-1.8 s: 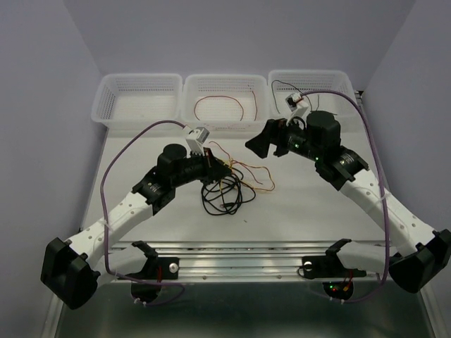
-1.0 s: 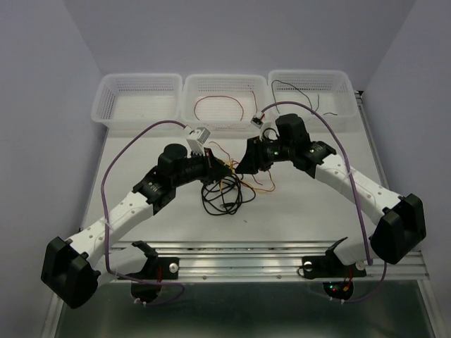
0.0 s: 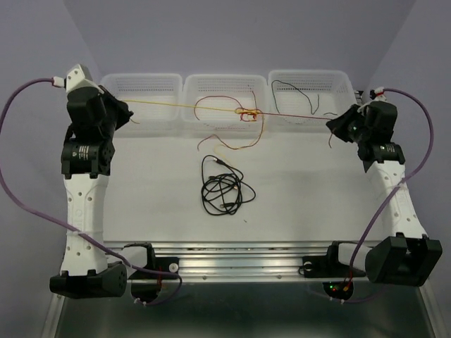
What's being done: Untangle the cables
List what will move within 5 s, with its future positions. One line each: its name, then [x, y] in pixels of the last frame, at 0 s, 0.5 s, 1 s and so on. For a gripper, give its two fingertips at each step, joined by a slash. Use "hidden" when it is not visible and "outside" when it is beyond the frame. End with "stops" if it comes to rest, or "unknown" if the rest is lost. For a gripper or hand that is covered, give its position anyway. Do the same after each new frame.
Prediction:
thin yellow wire: [220, 120] [215, 125] [227, 149] [247, 167] [250, 168] [247, 167] [245, 166] [244, 164] [225, 152] [222, 153] [222, 158]
long thin red wire: [259, 127] [288, 140] [289, 154] [293, 154] [293, 147] [292, 145] [291, 143] [290, 142] [271, 148] [249, 150] [247, 154]
robot's left gripper: [123, 104]/[123, 104] [105, 118]/[105, 118] [114, 141]/[114, 141] [137, 188]/[146, 175] [188, 153]/[206, 152] [241, 149]/[253, 163] [260, 152]/[266, 167] [264, 159]/[264, 159] [239, 133]/[239, 133] [234, 135]/[234, 135] [239, 145]/[239, 145]
robot's right gripper: [330, 124]/[330, 124] [341, 149]/[341, 149] [337, 150]/[337, 150] [314, 124]/[314, 124] [301, 111]/[301, 111] [301, 110]/[301, 110] [301, 108]/[301, 108] [302, 107]/[302, 107] [304, 167]/[305, 168] [289, 165]/[303, 162] [256, 167]/[262, 148]

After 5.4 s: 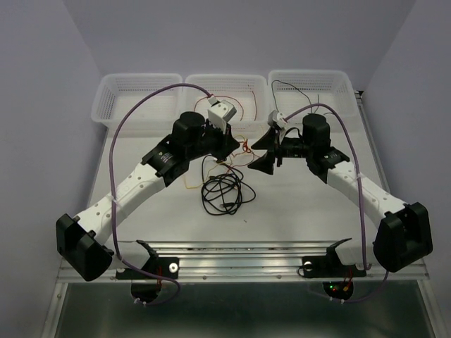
thin yellow wire: [219, 163] [219, 163] [215, 144] [180, 116] [147, 117] [140, 106] [150, 75] [154, 50] [147, 74] [147, 95] [151, 100]
long thin red wire: [242, 156] [240, 156] [257, 148] [302, 162] [320, 171] [318, 173] [314, 174] [311, 175] [310, 176] [309, 176] [308, 163]
robot's left gripper: [239, 144]/[239, 144] [234, 144]/[234, 144] [200, 121]/[200, 121] [133, 87]/[133, 87] [109, 76]/[109, 76] [147, 92]/[147, 92] [154, 48]/[154, 48] outside [115, 14]/[115, 14] [130, 61]/[130, 61] [119, 82]/[140, 74]
robot's right gripper: [247, 166]/[249, 149] [245, 150]/[245, 150] [275, 136]/[275, 136] [320, 151]/[320, 151] [329, 163]/[329, 163] [321, 145]/[321, 145] [315, 152]/[315, 152] [313, 156]/[313, 156] [313, 158]/[313, 158] [313, 158]/[313, 158] [310, 141]/[310, 141]

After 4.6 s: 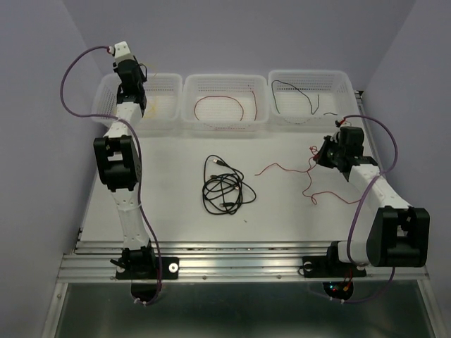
long thin red wire: [309, 176] [308, 160] [276, 97] [267, 62] [257, 62] [245, 106] [236, 114] [232, 118] [234, 113] stops
robot's left gripper: [128, 73]/[135, 70] [115, 74]/[137, 65] [122, 94]/[144, 83] [124, 113]/[144, 101] [128, 119]/[148, 107] [131, 126]/[151, 114] [133, 127]/[152, 116] [132, 127]/[152, 116] [134, 127]/[154, 116] [137, 136]/[156, 124] [138, 135]/[157, 123]
robot's right gripper: [313, 158]/[313, 158] [307, 134]/[307, 134] [281, 55]/[281, 55] outside [260, 23]/[260, 23] [237, 69]/[237, 69] [224, 94]/[240, 90] [232, 83]/[252, 73] [246, 120]/[267, 112] [253, 143]/[274, 139] [262, 136]/[264, 136]

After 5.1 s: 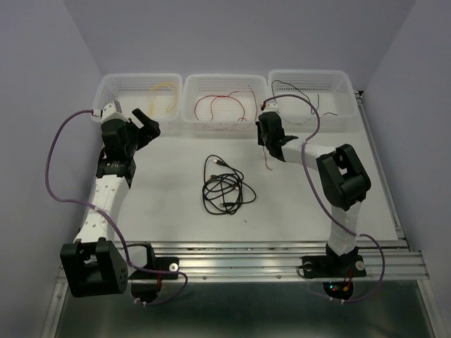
long thin red wire: [233, 112] [231, 107] [222, 96] [221, 101] stops
long black cable: [226, 185] [226, 185] [226, 185] [226, 185] [226, 185] [226, 185] [226, 177] [233, 149] [238, 143] [233, 138] [232, 133]
short coiled black cable: [223, 194] [223, 194] [223, 194] [223, 194] [223, 194] [223, 193] [221, 184] [223, 155] [231, 150] [227, 144] [229, 137]
robot's left gripper: [137, 135]/[157, 123] [137, 133]/[156, 122] [139, 133]/[158, 121] [146, 136]/[164, 125] [171, 152]/[189, 143] [182, 174]/[200, 166] [180, 175]/[199, 166] [181, 175]/[200, 167] [196, 182]/[212, 178] [215, 178]/[230, 174] [222, 163]/[222, 162]
robot's right gripper: [264, 134]/[264, 134] [251, 94]/[251, 94] [232, 92]/[233, 92] [229, 95]/[249, 89] [237, 151]/[256, 142] [239, 188]/[255, 179] [245, 182]/[245, 182] [251, 136]/[251, 136] [256, 126]/[256, 126] [251, 122]/[251, 122] [254, 115]/[254, 115]

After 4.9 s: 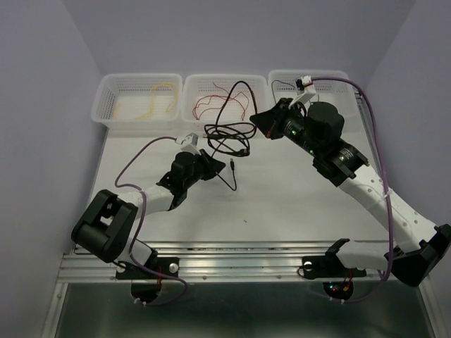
long black cable: [231, 134] [236, 123] [229, 132] [229, 140] [247, 152] [264, 163] [279, 152] [295, 119] [322, 66] [328, 49] [327, 35]
short coiled black cable: [228, 139] [240, 123] [235, 153] [235, 176] stops
robot's left gripper: [224, 164]/[224, 164] [159, 146]/[159, 146] [97, 139]/[97, 139] [111, 130]/[111, 130] [191, 139]/[191, 139] [257, 160]/[260, 160] [255, 165]/[277, 168] [213, 166]/[236, 164] [206, 176]/[228, 173] [213, 181]/[225, 179] [218, 180]/[221, 180]
robot's right gripper: [251, 115]/[251, 115] [305, 113]/[305, 113] [361, 148]/[361, 148] [339, 162]/[339, 162] [293, 160]/[293, 160] [302, 164]/[302, 164] [323, 156]/[324, 157] [348, 101]/[348, 102] [365, 19]/[365, 19] outside outside

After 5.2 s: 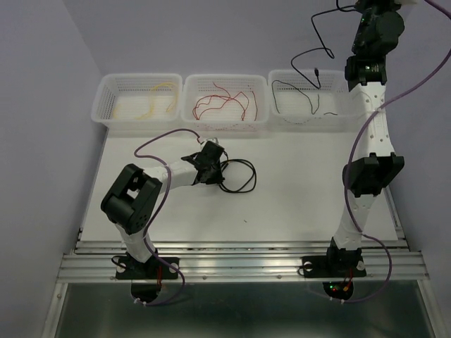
long black cable: [327, 30] [322, 57] [311, 79] [301, 101] stops
short coiled black cable: [236, 176] [235, 169] [233, 160] [232, 151] [230, 152] [230, 154] [242, 146] [286, 108] [319, 83] [316, 99] [317, 101]
robot's left gripper: [218, 180]/[221, 180] [218, 178]/[221, 177] [218, 172]/[221, 171] [215, 157]/[218, 156] [212, 152]/[215, 151] [211, 155]/[214, 155] [214, 158]/[217, 158] [200, 158]/[222, 156] [188, 163]/[211, 158] [187, 165]/[210, 160] [177, 165]/[200, 158]
robot's right gripper: outside [348, 44]/[348, 44] [322, 88]/[341, 94] [315, 90]/[337, 94] [257, 140]/[266, 128] [239, 150]/[248, 139] [239, 148]/[241, 144] [253, 123]/[253, 123] [336, 78]/[336, 78] [321, 92]/[339, 101] [345, 88]/[366, 104]

